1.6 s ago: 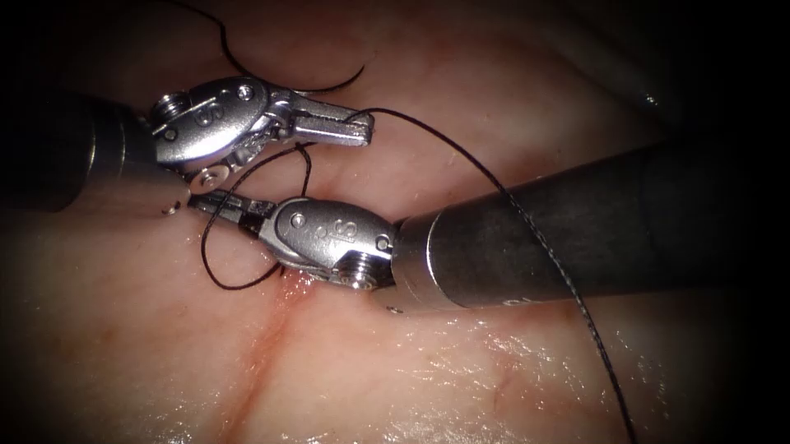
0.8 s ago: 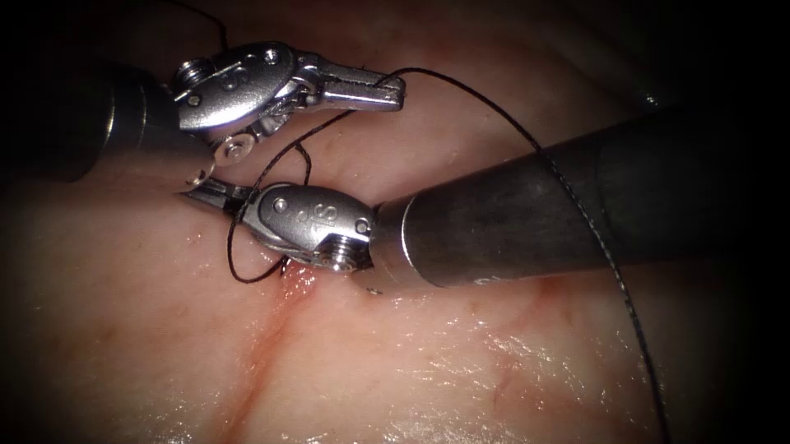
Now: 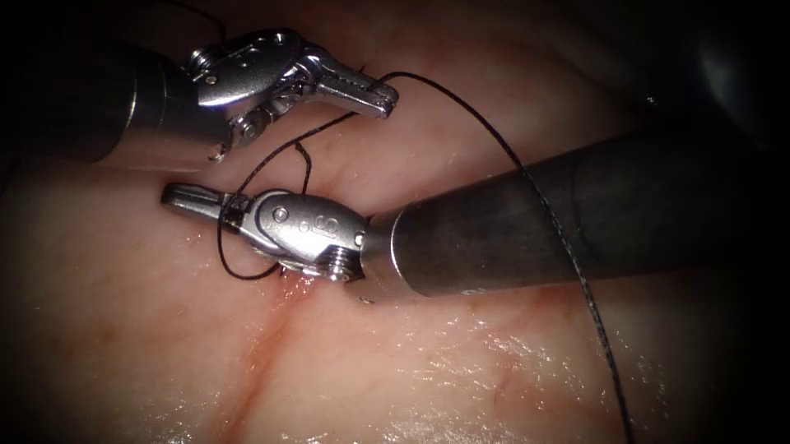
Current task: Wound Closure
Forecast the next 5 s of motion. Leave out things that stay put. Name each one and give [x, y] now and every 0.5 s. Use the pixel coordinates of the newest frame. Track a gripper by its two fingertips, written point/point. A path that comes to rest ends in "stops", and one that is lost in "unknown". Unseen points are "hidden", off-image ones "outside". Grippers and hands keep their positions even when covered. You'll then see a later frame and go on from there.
black suture thread: [388, 130] [360, 144] [332, 158] [304, 173] [286, 201] [269, 229] [252, 257] [257, 258] [275, 263] [290, 261] [310, 270]
left gripper: [397, 95]/[388, 113] [360, 89]/[353, 105] [323, 83]/[318, 96] [285, 76]/[283, 88] [272, 148]/[267, 161] [258, 220]/[251, 235] [244, 291]/[236, 308] [244, 307]/[235, 325] [267, 310]/[259, 327] [278, 274]/[273, 291] [309, 258]/[304, 276]
right gripper: [162, 199]/[165, 189] [168, 183]/[173, 173] [175, 168]/[181, 157] [181, 153]/[189, 141] [195, 164]/[202, 150] [209, 176]/[214, 159] [223, 187]/[227, 168] [233, 221]/[254, 169] [243, 219]/[277, 162] [263, 210]/[306, 162] [276, 205]/[321, 163]

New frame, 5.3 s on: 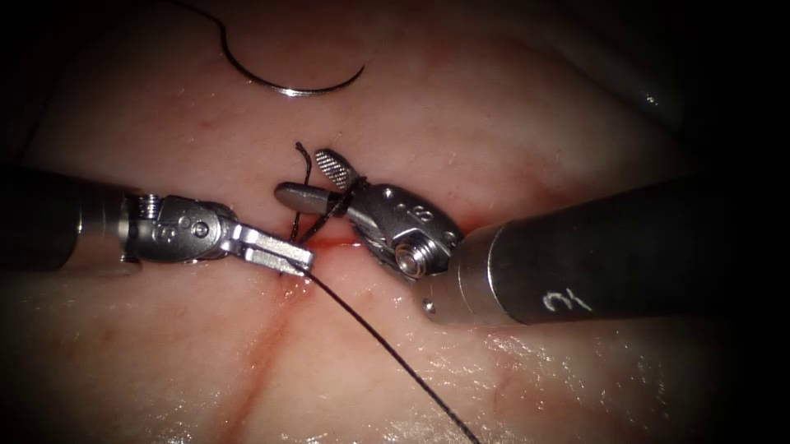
black suture thread: [311, 269] [309, 266] [309, 266] [309, 265] [320, 250] [349, 207] [370, 180] [377, 164] [365, 163] [355, 169] [352, 170]
left gripper: [312, 257]/[306, 274] [309, 258]/[304, 275] [310, 259]/[304, 276] [310, 258]/[305, 275] [285, 216]/[281, 234] [283, 135]/[280, 152] [301, 77]/[298, 94] [320, 37]/[318, 53] outside outside outside
right gripper: [275, 191]/[318, 152] [264, 185]/[307, 147] [263, 175]/[305, 139] [268, 165]/[280, 150] [280, 172]/[286, 160] [285, 190]/[290, 177] [279, 217]/[283, 205] [270, 242]/[274, 231] [254, 271]/[259, 260] [242, 295]/[246, 284] [240, 305]/[244, 294]

